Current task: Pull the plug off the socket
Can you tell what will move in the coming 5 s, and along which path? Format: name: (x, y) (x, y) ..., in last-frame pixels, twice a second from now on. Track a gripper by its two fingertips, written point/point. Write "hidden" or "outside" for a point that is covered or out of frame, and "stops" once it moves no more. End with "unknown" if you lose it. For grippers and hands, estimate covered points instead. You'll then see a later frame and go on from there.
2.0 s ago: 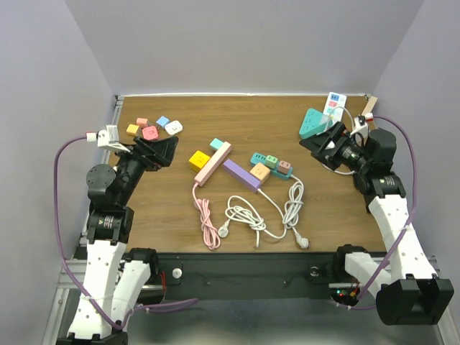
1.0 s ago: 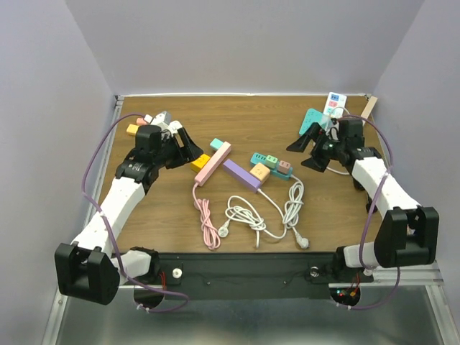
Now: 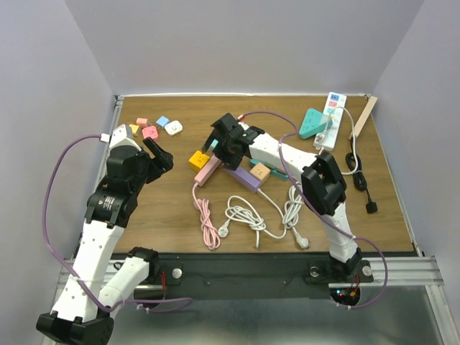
pink power strip: (213, 164) (213, 164) (215, 167) (224, 179) (228, 190) (227, 193) (225, 193) (225, 192) (239, 184) (237, 179) (236, 177)
small teal plug: (216, 144) (216, 144) (215, 147) (216, 157) (211, 168) (210, 171) (209, 171) (203, 167) (175, 152) (152, 151) (144, 153)
yellow cube adapter: (199, 161) (199, 161) (201, 166) (213, 182) (218, 197) (218, 200) (216, 200) (216, 197) (228, 187) (227, 183) (226, 182)
purple power strip: (241, 175) (246, 173) (250, 173) (253, 173) stops
tan cube adapter: (260, 172) (263, 173) (266, 173) (269, 175) stops
robot's left gripper: (152, 165)/(171, 155) (150, 175)/(170, 165) (152, 183)/(171, 173) (170, 182)/(190, 176) (184, 174)/(203, 171) (195, 168)/(213, 164) (204, 170)/(214, 167) (203, 164)/(210, 163) (169, 148)/(177, 146) (147, 153)/(153, 149) (140, 156)/(146, 151)
robot's right gripper: (206, 151)/(224, 164) (207, 151)/(222, 167) (220, 163)/(223, 166) (223, 175)/(229, 176) (219, 185)/(224, 184) (218, 188)/(223, 187) (215, 187)/(220, 186) (213, 183)/(218, 182) (235, 179)/(240, 181) (233, 174)/(239, 175) (232, 171)/(238, 172)

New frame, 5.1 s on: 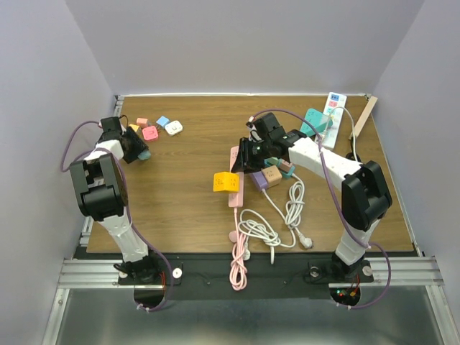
pink power strip: (236, 177) (238, 177) (237, 175) (231, 170) (227, 167) (223, 163) (223, 163) (225, 166) stops
yellow cube adapter: (226, 182) (227, 182) (226, 180) (221, 176) (218, 172) (216, 169) (215, 169) (216, 171) stops
robot's left gripper: (139, 156)/(148, 148) (129, 138)/(144, 124) (194, 165)/(211, 163) (209, 165)/(227, 168) (205, 162)/(224, 166) (212, 171)/(225, 174) (214, 176)/(227, 178) (212, 163)/(230, 165) (212, 169)/(230, 170) (211, 173)/(228, 175) (214, 174)/(227, 175)
robot's right gripper: (232, 171)/(238, 172) (233, 171)/(239, 172) (235, 170)/(241, 171) (224, 162)/(230, 164) (221, 162)/(226, 163) (217, 154)/(222, 156) (220, 160)/(225, 162) stops

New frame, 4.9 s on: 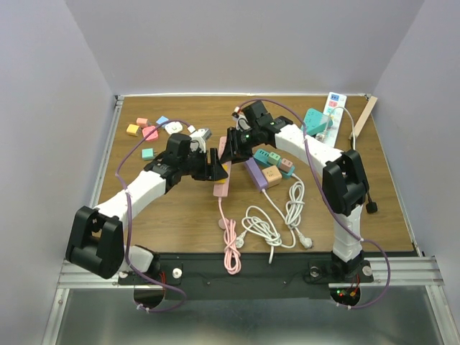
pink power strip: (223, 167) (217, 167) (227, 168) (239, 175) (241, 171) (251, 145) (267, 105) (316, 75) (344, 78) (336, 100) (329, 101)
yellow cube adapter: (215, 172) (208, 173) (203, 153) (194, 130) (173, 135) (161, 142) (156, 145) stops
purple power strip: (254, 172) (254, 172) (254, 172) (270, 166) (274, 165) stops
tan cube adapter: (272, 175) (272, 175) (272, 175) (285, 174) stops
teal power strip with two plugs: (275, 163) (275, 163) (275, 163) (290, 159) (294, 157) stops
robot's left gripper: (215, 174)/(227, 175) (206, 174)/(221, 176) (199, 163)/(215, 164) (191, 121)/(207, 125) (164, 139)/(179, 135) (148, 152)/(161, 144) (145, 148)/(160, 137) (147, 145)/(163, 133) (148, 142)/(164, 130) (154, 144)/(169, 132) (157, 144)/(172, 132)
robot's right gripper: (220, 163)/(225, 164) (219, 164)/(224, 165) (217, 157)/(223, 158) (240, 172)/(246, 173) (239, 169)/(245, 170) (238, 157)/(244, 158) (257, 103)/(262, 106) (318, 69)/(320, 75) (348, 71)/(350, 77) (340, 92)/(346, 100) (340, 79)/(354, 96)

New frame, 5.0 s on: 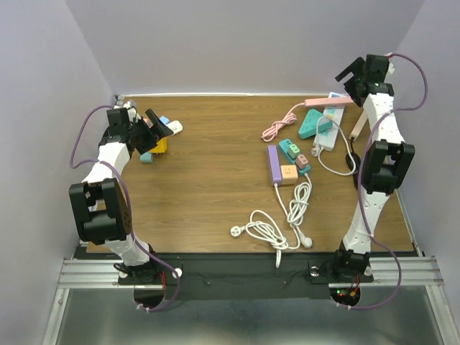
purple power strip: (274, 165) (274, 165) (274, 165) (274, 165) (240, 184) (221, 198) (221, 198) (221, 198) (214, 179) (213, 166) (213, 164)
tan cube adapter: (288, 174) (288, 174) (288, 174) (288, 174) (257, 183) (238, 188) hidden (238, 188) (226, 165) (222, 151) (221, 149)
robot's left gripper: (157, 144)/(172, 132) (197, 139)/(215, 132) (229, 145)/(249, 141) (226, 161)/(246, 157) (213, 171)/(233, 166) (188, 171)/(208, 162) (175, 170)/(194, 161) (172, 170)/(192, 161) (172, 171)/(192, 162) (180, 166)/(181, 166) (187, 148)/(187, 148)
robot's right gripper: (340, 79)/(354, 96) (292, 108)/(313, 116) (289, 158)/(310, 163) (282, 170)/(303, 174) (250, 181)/(268, 183) (240, 172)/(259, 177) (227, 212)/(227, 212) (250, 227)/(250, 227) (234, 198)/(234, 198) (234, 171)/(236, 170) (225, 178)/(229, 178)

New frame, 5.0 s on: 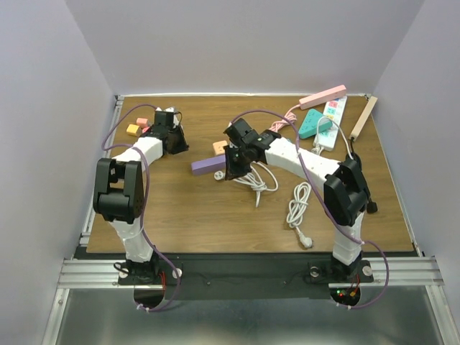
purple power strip: (213, 164) (214, 174) (219, 183) (222, 185) (225, 188) (226, 188) (222, 183) (225, 176) (221, 176) stops
tan cube adapter: (221, 149) (216, 155) (214, 164) (213, 169) (212, 175) (208, 175) (203, 170) (207, 162) (204, 162) stops
robot's left gripper: (188, 148)/(188, 148) (208, 169)/(208, 169) (211, 180)/(211, 180) (215, 183)/(215, 183) (185, 164)/(194, 159) (186, 165)/(203, 157) (194, 162)/(208, 154) (192, 165)/(206, 155) (198, 164)/(210, 154) (206, 165)/(215, 157) (205, 167)/(214, 159)
robot's right gripper: (225, 178)/(229, 178) (210, 163)/(225, 167) (216, 176)/(232, 179) (216, 180)/(226, 181) (223, 185)/(230, 184) (219, 186)/(227, 185) (214, 182)/(221, 181) (216, 173)/(223, 174) (214, 173)/(221, 174) (211, 174)/(218, 174) (205, 175)/(221, 176)

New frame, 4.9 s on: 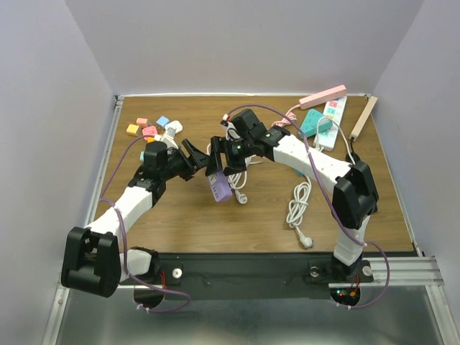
pink power strip: (323, 96) (323, 96) (323, 96) (323, 96) (323, 96) (323, 96) (323, 96) (323, 96) (328, 91) stops
purple power strip: (218, 178) (220, 177) (222, 176) (238, 173) (248, 157) (257, 136) (259, 118) (263, 83) (318, 80) (320, 98) (320, 109)
tan cube adapter: (202, 162) (203, 161) (203, 158) (174, 149) (142, 142) (133, 144) (137, 149) stops
robot's left gripper: (205, 167)/(214, 159) (207, 165)/(215, 156) (205, 164)/(214, 155) (179, 148)/(191, 140) (132, 150)/(142, 139) (129, 149)/(139, 138) (131, 153)/(145, 138) (134, 138)/(150, 123) (137, 144)/(153, 129) (146, 145)/(161, 131) (151, 146)/(165, 132)
robot's right gripper: (205, 174)/(221, 175) (211, 183)/(219, 183) (212, 181)/(218, 181) (242, 180)/(249, 182) (237, 161)/(244, 162) (251, 141)/(258, 143) (253, 122)/(259, 124) (254, 87)/(259, 89) (313, 79)/(317, 85) (326, 94)/(334, 107) (329, 92)/(341, 109)

